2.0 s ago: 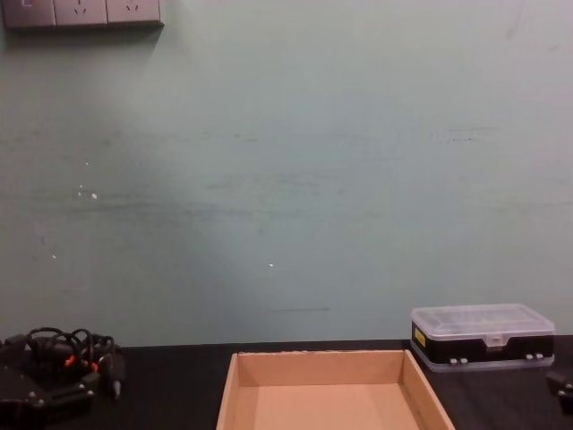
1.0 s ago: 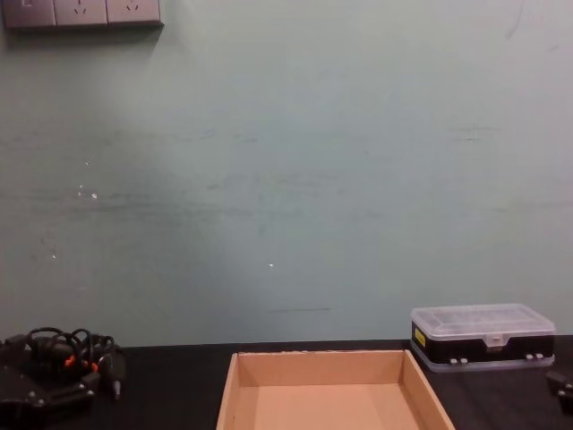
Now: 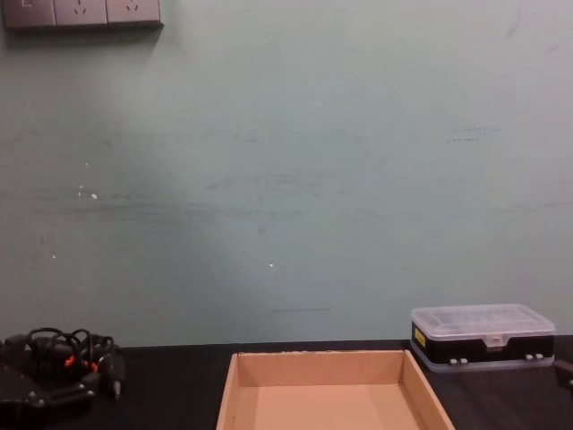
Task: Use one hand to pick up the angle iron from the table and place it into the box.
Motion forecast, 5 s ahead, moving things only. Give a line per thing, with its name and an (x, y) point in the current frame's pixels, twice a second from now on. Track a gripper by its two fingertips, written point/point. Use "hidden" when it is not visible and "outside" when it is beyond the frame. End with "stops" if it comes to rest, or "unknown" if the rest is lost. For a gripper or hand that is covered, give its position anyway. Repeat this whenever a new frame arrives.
robot's right gripper: (562, 373)/outside outside outside outside outside outside outside outside outside (543, 428)/(566, 404) (473, 332)/(496, 316)

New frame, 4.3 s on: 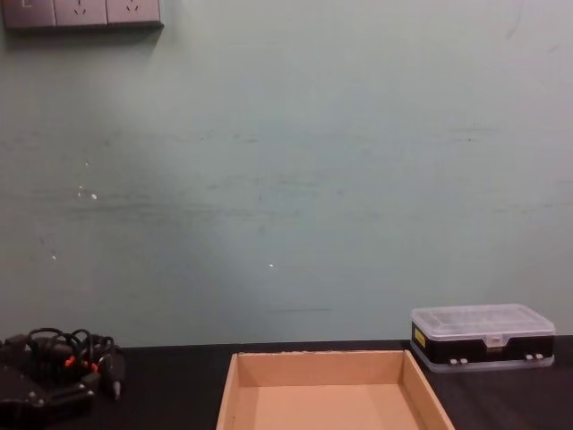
silver angle iron: hidden hidden hidden (400, 337) (383, 356) (374, 375) (377, 386) (381, 398) (383, 404) stops
robot's right gripper: outside (496, 357)/(519, 338) (432, 316)/(455, 305) (379, 334)/(402, 323) (359, 351)/(381, 338) (353, 373)/(374, 361) (355, 389)/(377, 376) (351, 391)/(380, 373) (343, 396)/(389, 368) (344, 372)/(390, 344) (382, 392)/(427, 355)

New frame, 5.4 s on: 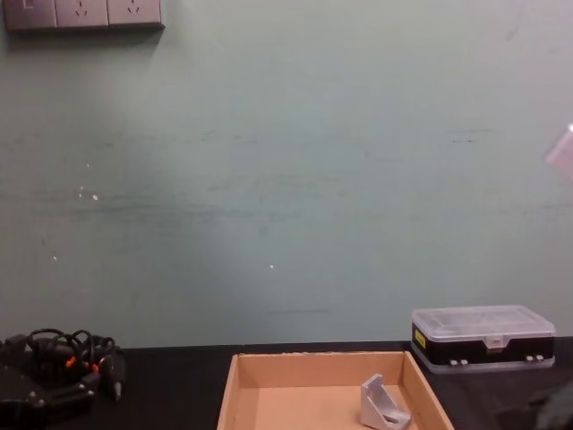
silver angle iron: hidden hidden hidden hidden hidden hidden hidden hidden hidden (367, 350) (351, 362)
robot's right gripper: outside/(503, 424) outside outside outside outside outside outside outside (450, 402)/(456, 395) (378, 329)/(385, 323) (327, 344)/(333, 339)

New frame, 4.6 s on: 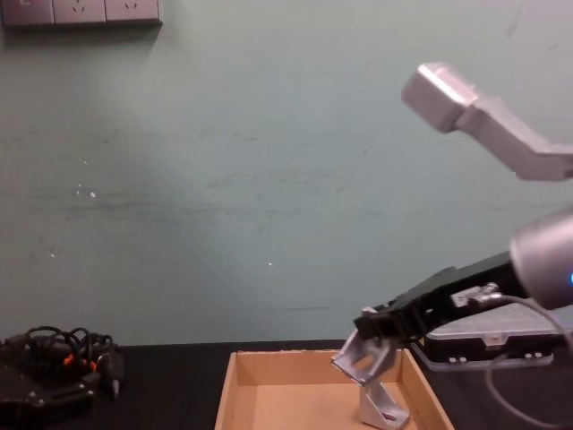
silver angle iron: (367, 350) (347, 365) (327, 380) (310, 395) (306, 407) stops
robot's right gripper: (365, 327)/(371, 321) (322, 345)/(329, 340) (312, 359)/(318, 354) (305, 374)/(311, 369) (300, 377)/(314, 366) (289, 386)/(324, 359) (287, 372)/(333, 338) (320, 377)/(369, 341) outside/(421, 388) outside outside

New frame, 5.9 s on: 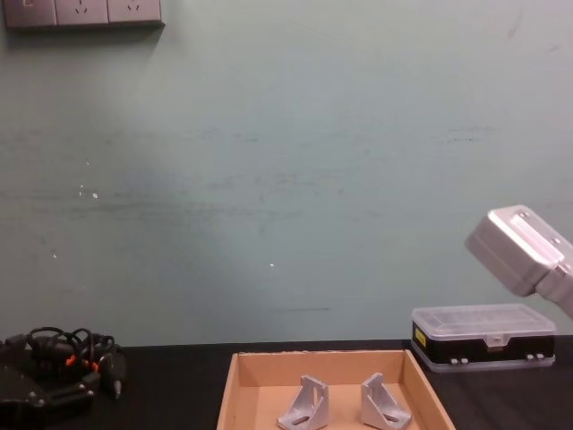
silver angle iron: hidden hidden hidden hidden hidden hidden hidden (378, 388) (363, 391) (348, 408) (346, 420)
robot's right gripper: outside outside outside outside outside outside outside (365, 403)/(402, 382) (354, 385)/(389, 370) (333, 405)/(367, 390) (329, 423)/(363, 407)

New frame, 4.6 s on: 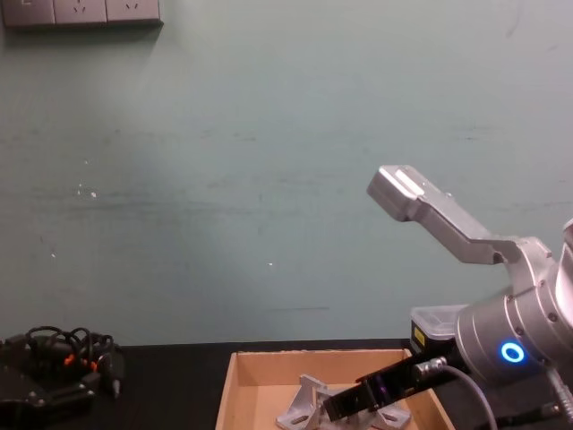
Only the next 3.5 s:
silver angle iron: (346, 412) (346, 422) (347, 428) stops
robot's right gripper: (332, 410)/(366, 394) (329, 423)/(363, 406) (321, 426)/(371, 402) (318, 427)/(375, 400) (327, 399)/(385, 371) (359, 370)/(421, 340) (391, 366)/(460, 333) (390, 364)/(459, 332)

